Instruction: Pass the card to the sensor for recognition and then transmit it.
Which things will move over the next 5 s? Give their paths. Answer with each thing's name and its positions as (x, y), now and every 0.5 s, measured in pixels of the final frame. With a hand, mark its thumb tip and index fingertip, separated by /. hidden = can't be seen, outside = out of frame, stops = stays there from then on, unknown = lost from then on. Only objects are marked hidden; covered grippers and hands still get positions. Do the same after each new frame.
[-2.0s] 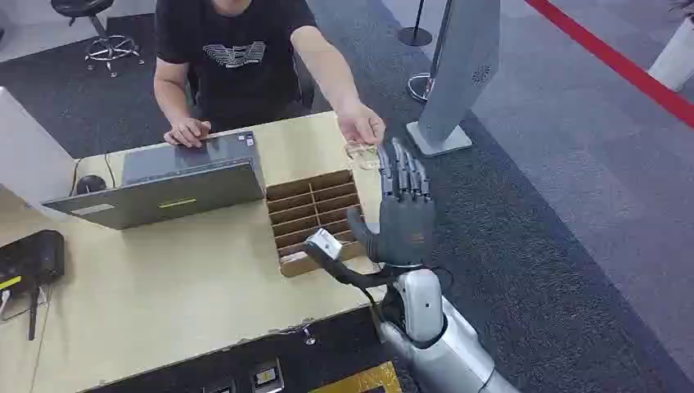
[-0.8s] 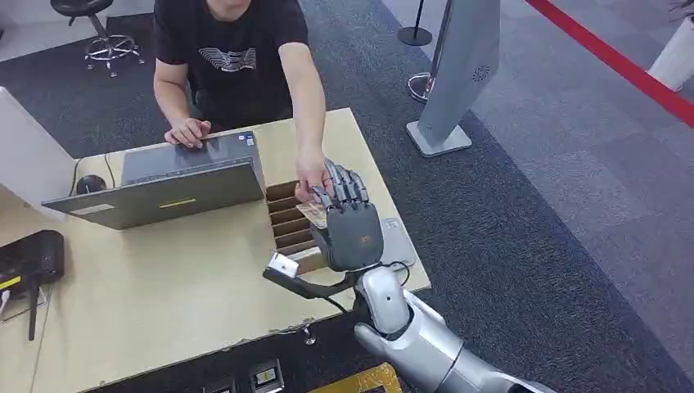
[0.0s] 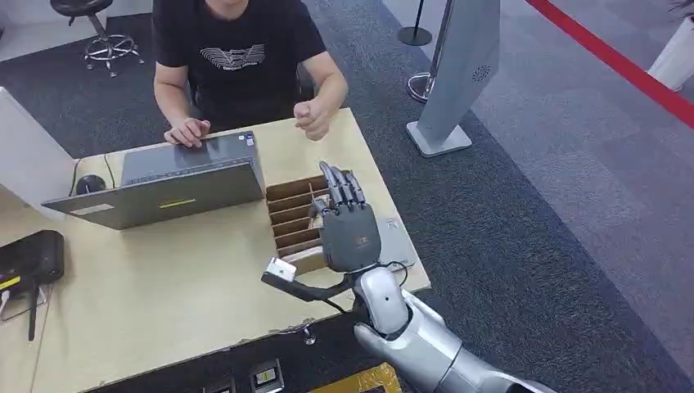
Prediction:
beige patterned card: (325, 212) (350, 207) (377, 210) (389, 215) hidden hidden hidden (382, 175) (385, 162) (389, 141) (335, 149)
robot hand: (317, 202)/(322, 164) (346, 191)/(358, 153) (375, 194)/(388, 159) (388, 205)/(401, 173) (392, 218)/(403, 189) (391, 216)/(401, 186) (384, 196)/(392, 161) (378, 177)/(383, 136) (382, 153)/(398, 110) (395, 125)/(428, 82) (336, 134)/(351, 90)
human hand on the right: (297, 112)/(300, 124) (282, 128)/(283, 142) (277, 134)/(280, 147) (275, 136)/(278, 149) (274, 136)/(278, 149) (276, 133)/(280, 147) (284, 126)/(287, 140) (291, 119)/(294, 133) (308, 117)/(323, 138) (331, 117)/(367, 150) (311, 129)/(324, 141)

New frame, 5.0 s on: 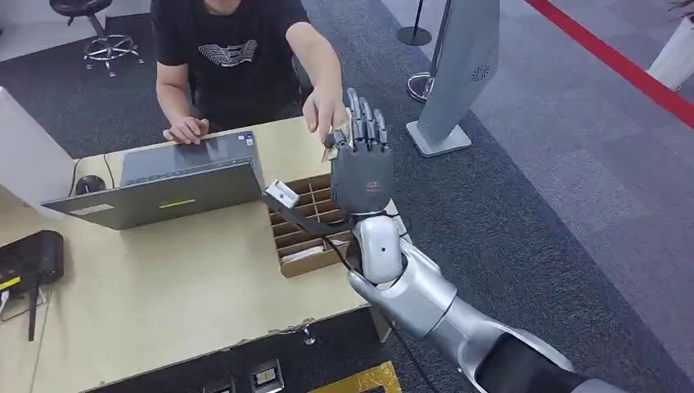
beige patterned card: (335, 149) (312, 142) (297, 139) (290, 140) stops
robot hand: (336, 134)/(351, 90) (313, 166)/(317, 132) (297, 189)/(300, 133) (298, 222)/(291, 157) (308, 242)/(281, 182) (308, 251)/(268, 205) (314, 250)/(287, 215) (321, 250)/(305, 225) (346, 239)/(335, 216) (354, 223)/(343, 192) (345, 227)/(326, 190)
human hand on the right: (311, 129)/(324, 141) (296, 120)/(305, 136) (294, 128)/(303, 140) (293, 136)/(301, 144) stops

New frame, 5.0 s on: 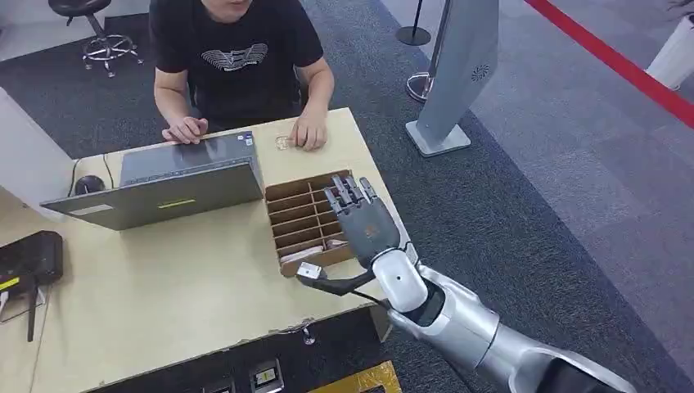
robot hand: (345, 227)/(326, 190) (339, 236)/(321, 202) (339, 236)/(323, 206) (340, 235)/(327, 207) (342, 235)/(329, 208) (345, 233)/(333, 208) (347, 232)/(337, 209) (348, 231)/(339, 213) (349, 231)/(341, 215) (353, 229)/(348, 219) (356, 229)/(354, 207)

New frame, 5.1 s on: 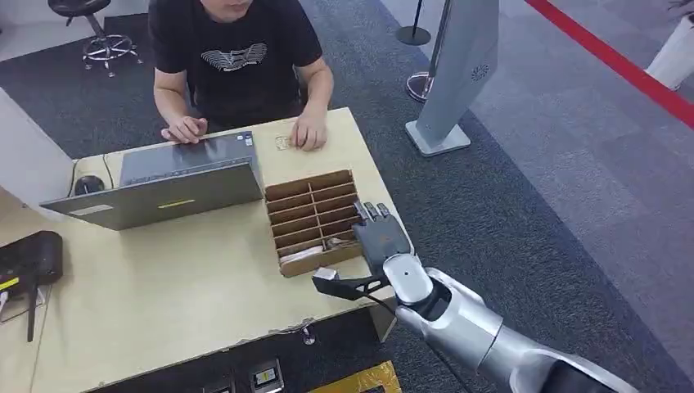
dark patterned card: (345, 240) (351, 243) (354, 240) (362, 230) (368, 217) (350, 167) (320, 128) (306, 122) (297, 123) (290, 127) (293, 142)
robot hand: (357, 229)/(356, 204) (358, 228)/(359, 200) (358, 223)/(359, 195) (364, 210)/(365, 175) (372, 192)/(377, 157) (358, 142)/(367, 102) (332, 102)/(343, 59) (325, 109)/(336, 57) (324, 126)/(335, 65) (341, 143)/(356, 76) (429, 155)/(469, 96)
human hand on the right: (292, 139)/(300, 147) (292, 139)/(300, 147) (292, 139)/(300, 147) (292, 139)/(301, 146) (293, 138)/(301, 146) (299, 117)/(311, 127) (295, 114)/(308, 124) (294, 116)/(306, 126) (295, 118)/(305, 127) (296, 123)/(304, 131) (297, 136)/(303, 143)

